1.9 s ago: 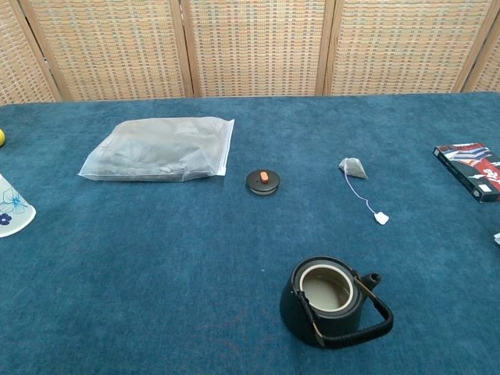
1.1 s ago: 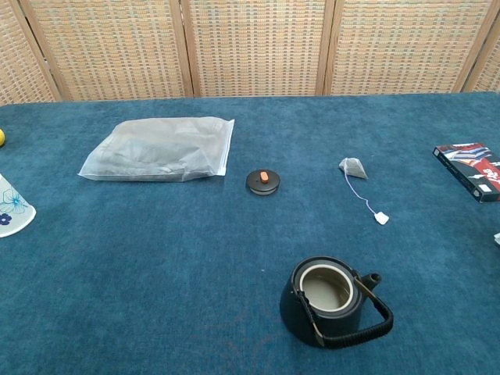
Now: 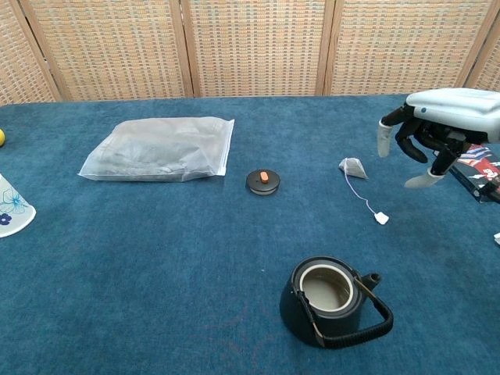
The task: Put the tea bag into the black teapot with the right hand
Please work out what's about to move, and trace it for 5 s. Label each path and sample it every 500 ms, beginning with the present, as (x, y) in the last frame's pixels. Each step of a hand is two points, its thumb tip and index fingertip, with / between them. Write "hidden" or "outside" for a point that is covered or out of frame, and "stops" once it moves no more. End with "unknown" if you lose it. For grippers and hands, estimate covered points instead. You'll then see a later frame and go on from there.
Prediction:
right robot hand: (407, 184)/(384, 155) (391, 208)/(379, 188) (390, 221)/(380, 206) (395, 222)/(386, 208) (393, 222)/(385, 209) (391, 222)/(382, 210) (386, 221)/(377, 211) (380, 220)/(373, 213) (374, 218)/(371, 213) (373, 215)/(370, 211) (376, 206)/(373, 203)

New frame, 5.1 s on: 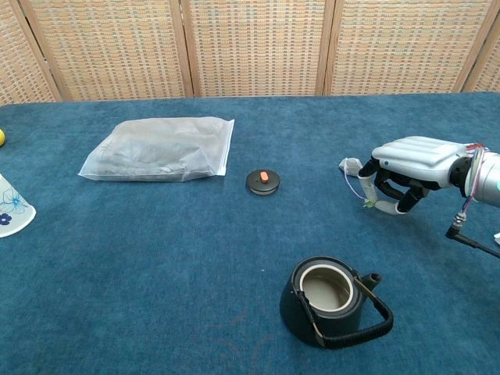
tea bag: (354, 169) (354, 169) (356, 177) (344, 234) (345, 200) (332, 250) (341, 241) (334, 271) (354, 261) (352, 264) (346, 270)
right robot hand: (377, 204)/(373, 201) (381, 184)/(378, 180) (384, 149)/(380, 145) (376, 127)/(372, 122) (381, 111)/(376, 105) (392, 99)/(387, 92) (397, 122)/(391, 115) (394, 143)/(388, 136) (392, 158)/(386, 151) (392, 168)/(386, 161) (390, 181)/(384, 175)

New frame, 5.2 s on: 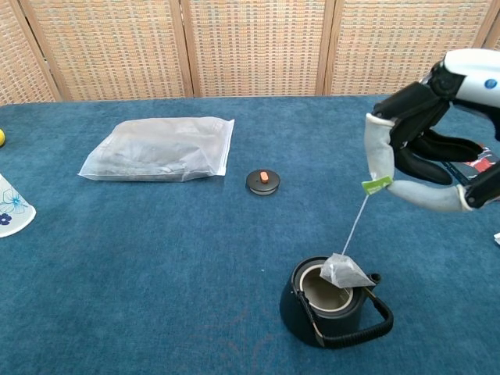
tea bag: (344, 273) (341, 280) (337, 285) (337, 287) (337, 287) (337, 287) (337, 287) (337, 287) (333, 290) (331, 292) (327, 293)
right robot hand: (389, 186)/(383, 180) (391, 202)/(384, 197) (400, 184)/(375, 184) (411, 188)/(358, 164) (411, 192)/(373, 209) (409, 216)/(378, 251) (400, 241)/(371, 274) (388, 248)/(355, 277) (376, 249)/(342, 276) (366, 251)/(334, 278) (362, 259)/(332, 285)

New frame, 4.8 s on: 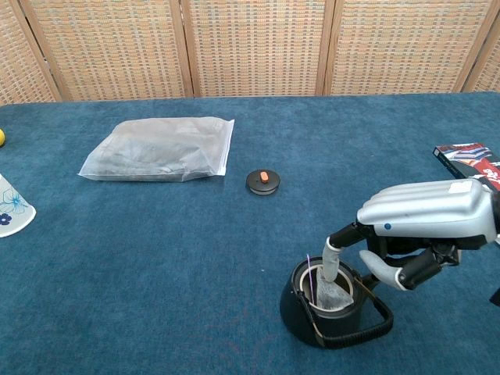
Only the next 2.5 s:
tea bag: (330, 292) (321, 294) stops
right robot hand: (361, 253)/(330, 280) (364, 268)/(334, 292) (371, 231)/(336, 257) (411, 151)/(380, 150) (471, 111)/(452, 98) (498, 98)/(494, 84)

